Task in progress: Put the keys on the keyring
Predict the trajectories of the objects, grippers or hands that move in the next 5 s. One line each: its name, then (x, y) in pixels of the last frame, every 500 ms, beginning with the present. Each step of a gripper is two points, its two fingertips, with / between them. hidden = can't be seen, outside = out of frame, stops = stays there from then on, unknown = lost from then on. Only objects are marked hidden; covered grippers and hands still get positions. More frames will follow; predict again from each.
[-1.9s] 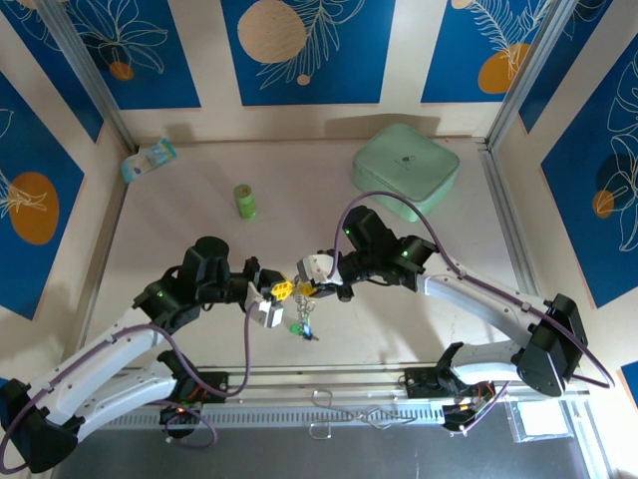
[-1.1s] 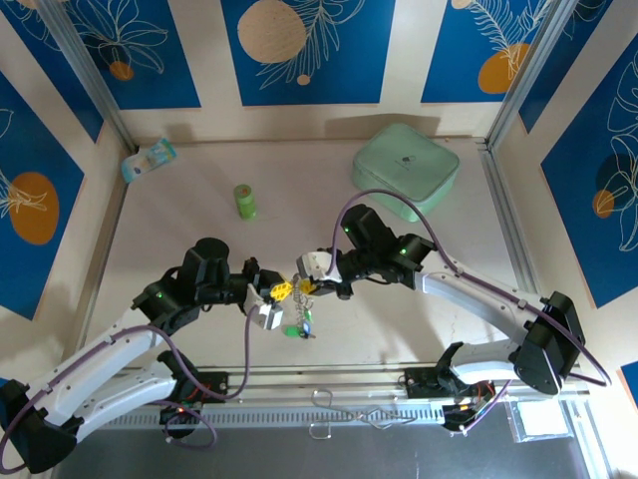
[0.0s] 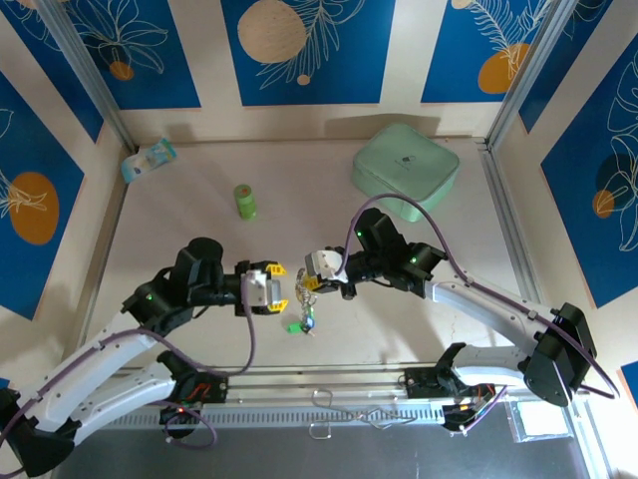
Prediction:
large metal keyring: (305, 294) (304, 295) (304, 294) (304, 296) (303, 297) (303, 297) (303, 297) (301, 297) (300, 293) (292, 291) (289, 287)
black key with green tag: (297, 327) (297, 329) (297, 329) (296, 331) (295, 333) (295, 333) (295, 334) (295, 334) (297, 327) (295, 319) (295, 310)
robot's left gripper: (286, 276)/(287, 299) (295, 278)/(298, 289) (298, 286)/(298, 286) (297, 289)/(297, 289) (297, 290)/(297, 290) (297, 289)/(297, 290) (297, 288)/(297, 289) (298, 286)/(298, 287) (295, 272)/(295, 272) (289, 269)/(290, 269) (287, 269)/(287, 268)
robot's right gripper: (305, 284)/(305, 283) (303, 286)/(303, 285) (303, 286)/(303, 285) (305, 292)/(303, 278) (311, 293)/(310, 279) (307, 293)/(306, 283) (304, 288)/(304, 287) (303, 286)/(303, 285) (312, 279)/(312, 271) (295, 315)/(296, 305) (292, 294)/(299, 276)

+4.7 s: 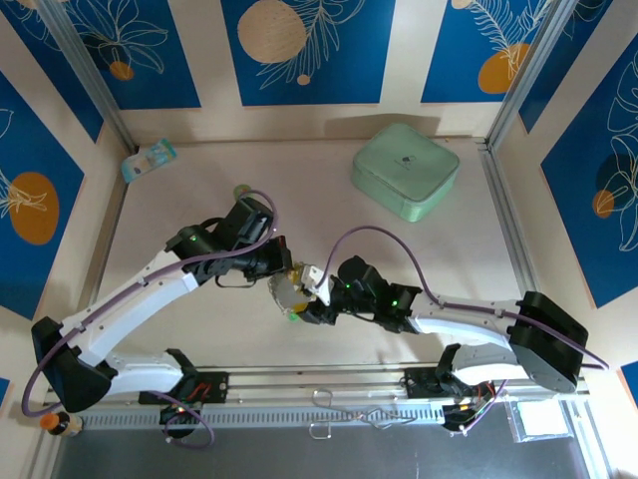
black key with green tag: (294, 316) (295, 306) (307, 308) stops
robot's left gripper: (289, 264)/(290, 264) (288, 271)/(289, 271) (289, 274)/(289, 274) (291, 272)/(291, 272) (292, 277)/(293, 277) (291, 276)/(291, 276) (290, 277)/(290, 276) (289, 275)/(289, 275) (251, 236)/(272, 235) (276, 270)/(279, 284) (289, 276)/(289, 288)
robot's right gripper: (295, 306)/(300, 291) (289, 293)/(296, 276) (293, 285)/(293, 284) (299, 285)/(301, 278) (300, 299)/(303, 285) (298, 286)/(301, 276) (294, 280)/(296, 275) (293, 277)/(293, 276) (302, 274)/(302, 273) (300, 280)/(300, 279) (298, 285)/(298, 284)

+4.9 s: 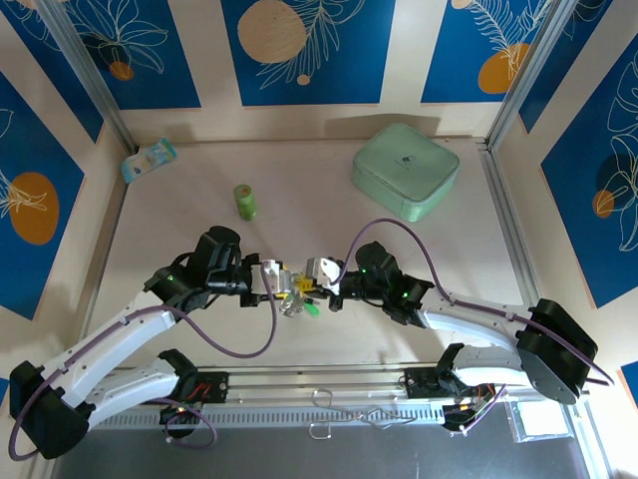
key with yellow tag: (302, 282) (300, 291) (304, 297) (302, 299) (305, 294) (305, 289) (307, 286) (303, 295) (308, 288) stops
black key with green tag: (311, 307) (312, 309) (312, 310) (311, 310) (311, 310) (312, 310) (304, 312) (284, 316) (293, 310) stops
robot's left gripper: (288, 276)/(288, 288) (289, 285)/(289, 287) (290, 288)/(290, 288) (291, 289)/(291, 290) (292, 292)/(292, 292) (293, 292)/(293, 293) (296, 287)/(296, 287) stops
robot's right gripper: (299, 283)/(299, 283) (296, 286)/(296, 286) (307, 291)/(308, 279) (302, 295)/(302, 281) (302, 295)/(301, 286) (302, 290)/(302, 290) (301, 296)/(301, 283) (305, 293)/(305, 277) stops

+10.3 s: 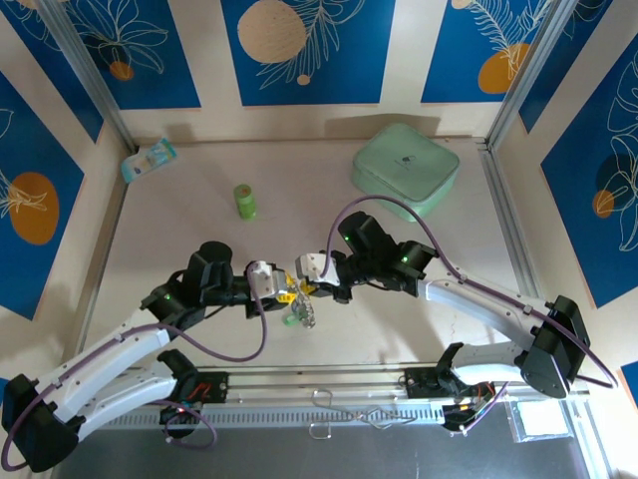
large metal keyring: (300, 301) (298, 303) (297, 304) (294, 305) (287, 307) (291, 306) (293, 300) (298, 305) (297, 300) (272, 288) (258, 295)
key with yellow tag: (304, 286) (301, 293) (300, 297) (305, 288) (304, 285) (298, 296) (300, 293) (300, 287) (302, 282) (273, 274) (276, 277)
black key with green tag: (291, 319) (288, 321) (286, 323) (284, 325) (275, 331) (278, 327) (296, 318) (301, 324) (295, 319) (277, 298) (237, 314)
key with blue tag: hidden hidden (287, 310) (284, 310) (274, 312) (283, 313) (291, 310) (291, 312) (292, 304) (268, 295) (239, 303)
robot's left gripper: (293, 283)/(295, 295) (296, 287)/(296, 288) (293, 288)/(293, 289) (295, 289)/(295, 289) (296, 291)/(296, 292) (294, 293)/(294, 294) (292, 289)/(292, 290) (291, 290)/(291, 291) (289, 276)/(292, 288) (209, 231)/(242, 251) (152, 234)/(191, 231)
robot's right gripper: (304, 289)/(303, 288) (302, 289)/(301, 282) (307, 292)/(305, 279) (304, 289)/(304, 288) (302, 291)/(301, 287) (309, 304)/(308, 290) (298, 302)/(298, 288) (301, 289)/(301, 287) (301, 285)/(301, 284) (279, 271)/(279, 270) (247, 272)/(247, 271)

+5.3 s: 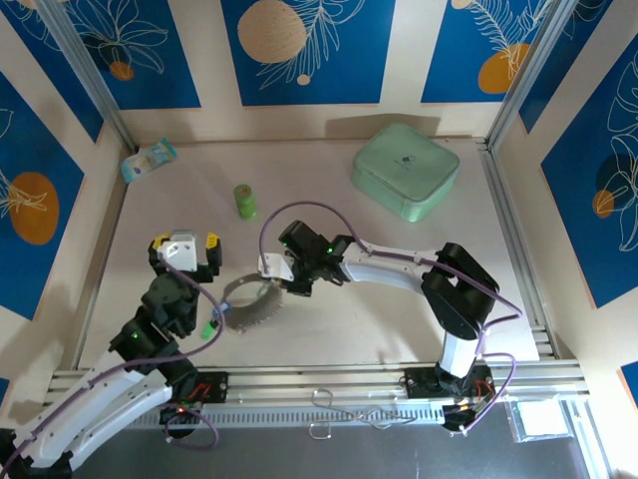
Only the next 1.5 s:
large metal keyring: (251, 302) (269, 307) (284, 311) (284, 311)
key with yellow tag: (284, 280) (306, 288) (324, 293) (324, 293)
black key with green tag: (209, 330) (223, 325) (234, 320) (234, 320)
key with blue tag: (221, 310) (247, 311) (268, 312) (268, 312)
robot's left gripper: (171, 235)/(209, 235) (180, 235)/(221, 235) (167, 249)/(205, 246) (184, 238)/(219, 239)
robot's right gripper: (284, 282)/(284, 280) (327, 289)/(328, 271) (403, 238)/(420, 234) (401, 231)/(421, 227)

